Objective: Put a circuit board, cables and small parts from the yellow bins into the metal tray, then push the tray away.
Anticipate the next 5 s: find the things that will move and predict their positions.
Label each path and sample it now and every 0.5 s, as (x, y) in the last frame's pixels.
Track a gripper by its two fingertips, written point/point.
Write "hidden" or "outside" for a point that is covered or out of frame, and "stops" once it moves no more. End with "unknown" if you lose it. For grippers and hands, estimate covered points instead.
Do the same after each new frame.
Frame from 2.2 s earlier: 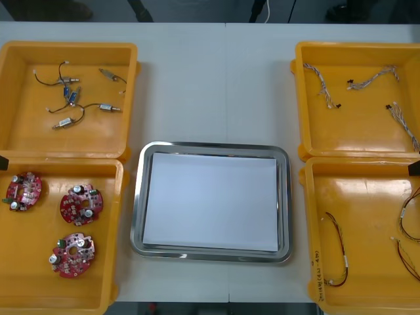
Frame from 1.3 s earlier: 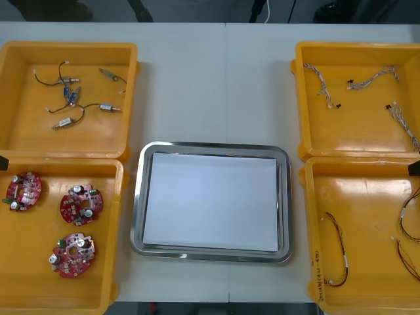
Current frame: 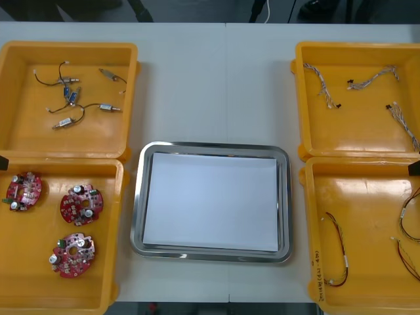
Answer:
robot's left gripper: (5, 166)/outside (5, 166)/outside (5, 166)/outside (5, 166)/outside (5, 166)/outside (12, 180)/outside (17, 181)/outside (35, 189)/(10, 191) (52, 206)/(29, 208) (59, 225)/(37, 227) (69, 225)/(48, 226)
robot's right gripper: (409, 172)/outside (409, 172)/outside (409, 172)/outside (409, 172)/outside (409, 172)/outside (411, 171)/outside (410, 182)/outside (407, 201)/outside (399, 214)/outside (399, 228)/outside (387, 238)/(409, 242)

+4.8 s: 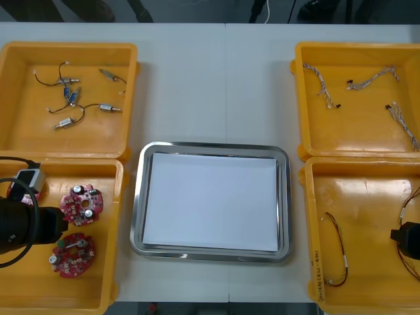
round red circuit board: (73, 255) (73, 255) (73, 255) (73, 255) (72, 256) (68, 260) (64, 255) (59, 244) (54, 233) (55, 219) (79, 211)
red, black and yellow cable: (411, 264) (411, 264) (411, 264) (411, 265) (410, 266) (410, 261) (405, 253) (397, 242) (388, 232) (378, 229) (375, 229)
robot's left gripper: (64, 226)/(42, 227) (70, 231)/(48, 232) (68, 238)/(46, 239) (72, 240)/(51, 241) (72, 240)/(51, 241) (62, 241)/(59, 242) (62, 242)/(59, 242) (49, 240)/(46, 240) (48, 215)/(45, 215) (53, 199)/(49, 199) (81, 187)/(77, 186)
robot's right gripper: (392, 234)/(415, 238) (386, 241)/(408, 244) (383, 244)/(405, 248) (390, 246)/(393, 246) (391, 242)/(392, 242) (399, 234)/(399, 234) (391, 224)/(392, 224) (377, 205)/(378, 205) (371, 194)/(371, 194) (366, 193)/(379, 195) (362, 197)/(383, 200)

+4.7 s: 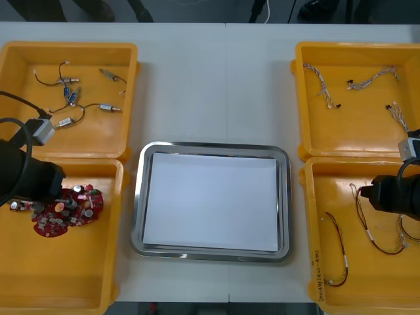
round red circuit board: (56, 213) (95, 210) (125, 212) (153, 215) (164, 217) (172, 219) stops
red, black and yellow cable: (375, 229) (375, 229) (375, 229) (375, 229) (375, 229) (375, 229) (375, 229) (375, 229) (382, 226) (398, 218) (397, 200)
robot's left gripper: (57, 191)/(54, 191) (96, 188)/(93, 187) (127, 188)/(123, 187) (153, 191)/(149, 190) (171, 196)/(168, 195) (174, 199)/(171, 198) (174, 200)/(171, 199) (182, 203)/(164, 196) (183, 205)/(164, 198) (174, 194)/(152, 189) (143, 175)/(119, 174)
robot's right gripper: (362, 192)/(383, 195) (366, 198)/(387, 195) (367, 221)/(387, 215) (359, 229)/(377, 221) (359, 232)/(377, 223) (358, 240)/(375, 230) (355, 240)/(372, 230) (363, 233)/(363, 233) (371, 233)/(372, 232) (393, 225)/(393, 225) (404, 207)/(405, 207)

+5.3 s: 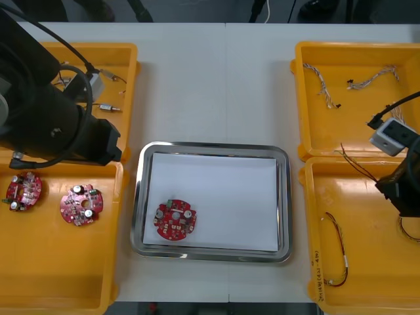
red, black and yellow cable: (383, 183) (332, 183) (287, 186) (265, 200) (246, 213) (243, 223) (245, 230) stops
robot's left gripper: (118, 158)/(93, 157) (82, 132)/(58, 132) (55, 134)/(32, 131) (46, 139)/(24, 135) (54, 121)/(32, 119) (63, 115)/(43, 113) (66, 115)/(46, 114) (75, 120)/(56, 118) (79, 124)/(61, 121) (82, 126)/(64, 124) (76, 125)/(70, 125)
robot's right gripper: (377, 186)/(378, 186) (316, 186)/(317, 185) (278, 187)/(278, 186) (249, 204)/(250, 203) (242, 211)/(243, 211) (241, 227)/(242, 226) (246, 239)/(246, 238) (239, 242)/(248, 222) (252, 225)/(262, 204) (262, 160)/(276, 140) (332, 114)/(352, 101)

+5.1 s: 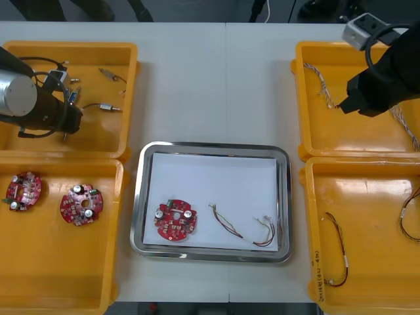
small metal solenoid with black lead: (69, 125) (63, 127) (47, 123) (25, 114) (26, 112) (60, 123) (103, 141) (133, 154) (150, 155) (159, 166) (165, 173)
robot's left gripper: (76, 126)/(70, 125) (73, 130)/(67, 129) (57, 123)/(50, 122) (34, 116)/(26, 114) (35, 109)/(26, 107) (69, 121)/(61, 119) (120, 140)/(112, 139) (144, 152)/(136, 150) (162, 155)/(155, 153) (169, 166)/(162, 165) (173, 174)/(166, 172)
robot's right gripper: (344, 109)/(365, 97) (389, 94)/(415, 89) (414, 98)/outside (417, 106)/outside (390, 94)/(413, 94) (379, 105)/(399, 100) (381, 106)/(399, 99) (384, 106)/(402, 97) (384, 105)/(402, 96) (382, 116)/(399, 108) (378, 117)/(395, 110)

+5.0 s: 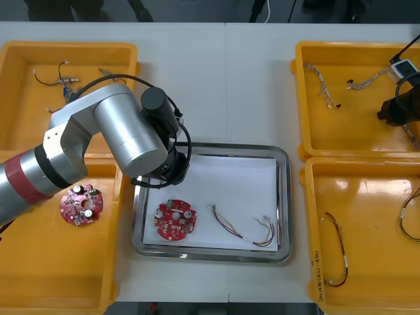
twisted white cable: (403, 125) (403, 125) (403, 125) (403, 125) (402, 126) (398, 126) (382, 124) (365, 120) (366, 119) (362, 121) (362, 121)
robot's left gripper: (173, 174)/(166, 172) (176, 176)/(162, 172) (179, 176)/(160, 171) (167, 157)/(145, 153) (144, 133)/(120, 132) (115, 116)/(92, 115) (99, 117)/(77, 116) (94, 108)/(74, 103) (96, 101)/(77, 96) (106, 109)/(92, 97) (111, 109)/(98, 97)
robot's right gripper: (378, 117)/(395, 110) (379, 116)/(396, 109) (381, 117)/(399, 111) (384, 116)/(395, 113) (387, 114)/(388, 114) (386, 119)/(386, 118) (361, 107)/(361, 107) (350, 104)/(350, 104) (351, 102)/(356, 100) (346, 107)/(363, 101) (349, 106)/(366, 98)

